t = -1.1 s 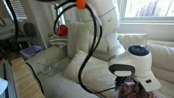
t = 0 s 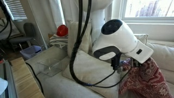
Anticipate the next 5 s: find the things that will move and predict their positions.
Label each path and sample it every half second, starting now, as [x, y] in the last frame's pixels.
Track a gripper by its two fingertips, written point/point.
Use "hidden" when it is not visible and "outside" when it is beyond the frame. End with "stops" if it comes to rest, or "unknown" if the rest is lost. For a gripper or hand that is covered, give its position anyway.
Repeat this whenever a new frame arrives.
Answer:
red patterned blanket: [145, 81] [148, 70] [141, 61] [131, 53] [122, 45] [108, 45] [108, 53] [107, 63] [106, 68] [105, 74] [104, 77]
gripper: [141, 62]/[140, 58] [150, 42]/[148, 39] [160, 9]/[156, 6] outside outside [102, 6]/[101, 3] [100, 26]/[99, 23] [99, 41]/[99, 39] [99, 53]/[98, 51] [95, 63]/[94, 58] [95, 65]/[92, 57]

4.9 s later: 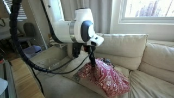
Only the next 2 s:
red patterned blanket: [104, 77] [103, 78] [101, 83] stops
gripper: [94, 66]/[91, 58] [98, 60]/[93, 52] [99, 50]/[92, 44] [105, 39]/[95, 34] [106, 36]/[95, 31]

